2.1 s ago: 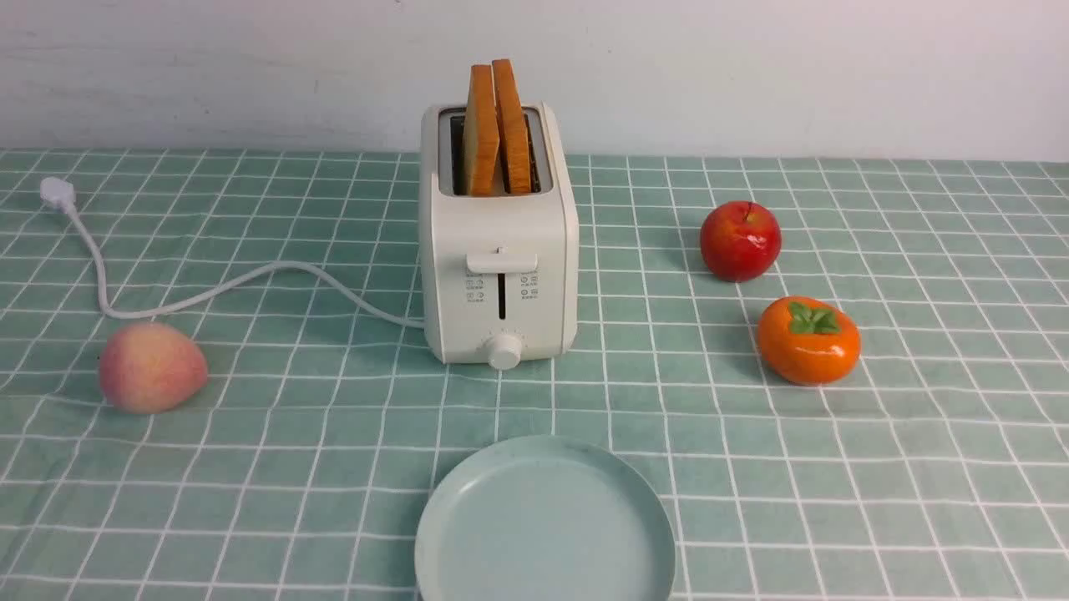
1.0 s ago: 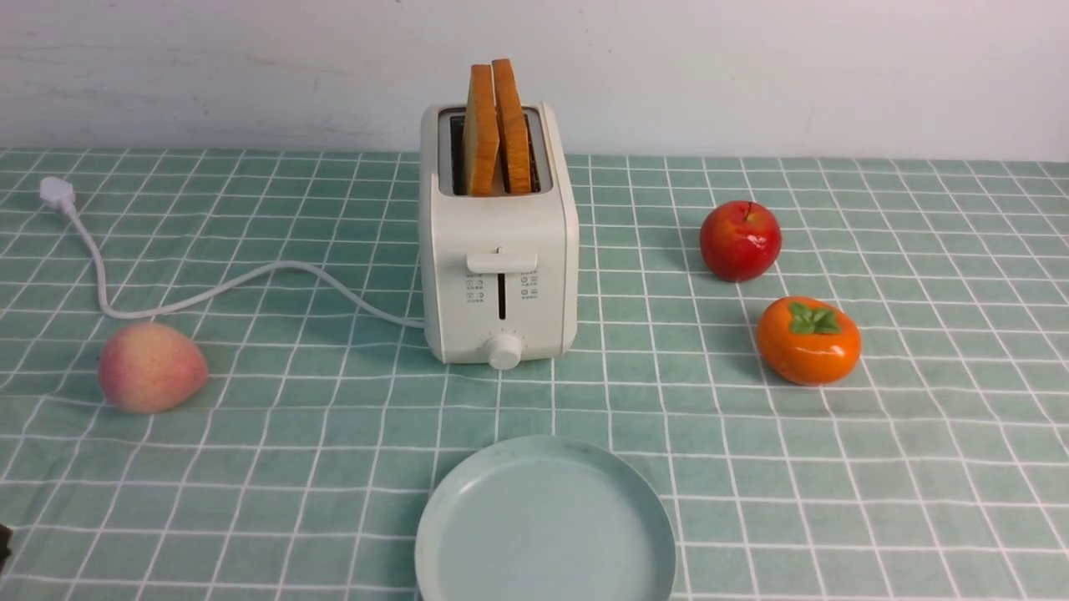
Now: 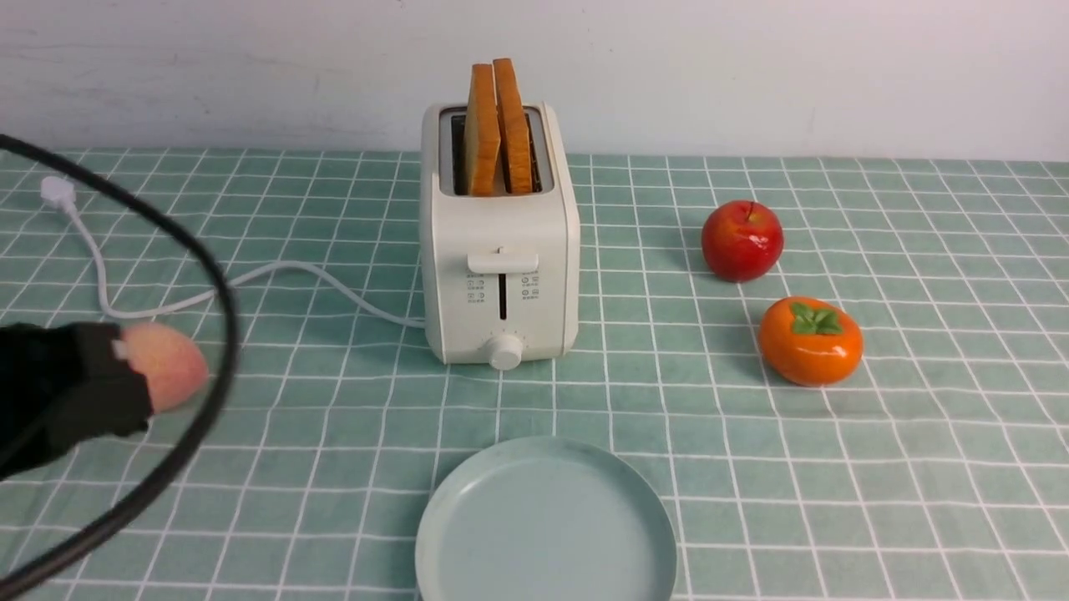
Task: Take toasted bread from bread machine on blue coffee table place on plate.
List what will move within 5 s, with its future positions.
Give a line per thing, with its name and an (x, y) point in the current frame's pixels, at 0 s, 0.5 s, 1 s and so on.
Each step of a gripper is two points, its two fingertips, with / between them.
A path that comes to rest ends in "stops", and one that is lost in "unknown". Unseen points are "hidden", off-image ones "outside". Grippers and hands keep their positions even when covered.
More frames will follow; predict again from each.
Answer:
toasted bread slice: (481, 147) (481, 147) (481, 147) (480, 147) (473, 146) (448, 128) (408, 84) (431, 151) (486, 282) (540, 412) (566, 496)
robot's left gripper: (121, 388)/(121, 388) (367, 275)/(367, 275) (445, 145)/(461, 144) (450, 153)/(503, 148) (469, 146)/(480, 146) (461, 136)/(461, 136) (418, 31)/(418, 31) (447, 208)/(447, 208) (573, 433)/(573, 432) (540, 492)/(541, 491) (450, 561)/(495, 554)
robot's right gripper: outside outside outside outside outside outside outside outside (1066, 567)/outside stops

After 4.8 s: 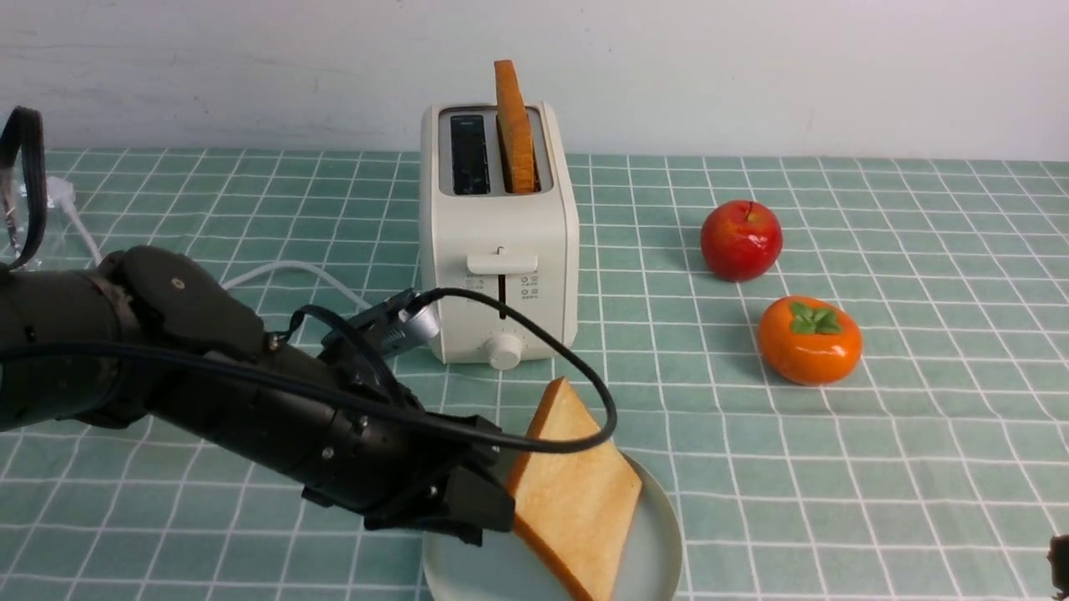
toasted bread slice: (573, 491) (556, 504) (540, 517) stops
toasted bread slice: (513, 144) (513, 144) (513, 144) (513, 144) (518, 141) (645, 56) (638, 235) (555, 447) (550, 501) (569, 497) (573, 496)
robot's left gripper: (487, 522)/(510, 517) (366, 573)/(400, 573) (263, 428)/(263, 428) (163, 518)/(163, 518) (160, 538)/(160, 538) (155, 537)/(155, 537) (154, 532)/(154, 532) (155, 548)/(155, 548) (155, 556)/(155, 556) (152, 563)/(152, 563) (148, 560)/(148, 560)
robot's right gripper: (1061, 565)/outside outside (846, 183)/(853, 184) (562, 73)/(621, 72) (492, 132)/(553, 129) outside (719, 100)/(735, 101) (577, 403)/(587, 406) (580, 483)/(609, 480) (688, 387)/(740, 371) outside

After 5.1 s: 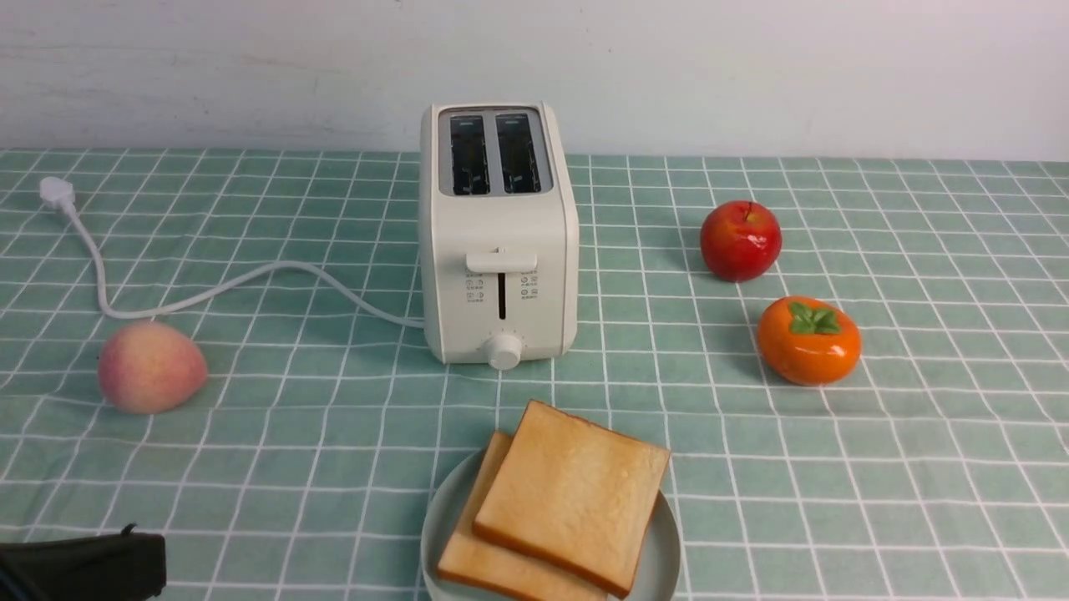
robot's left gripper: (148, 560)/(148, 560) (146, 516)/(146, 516) (145, 511)/(145, 511) (144, 512)/(144, 512) outside outside stops

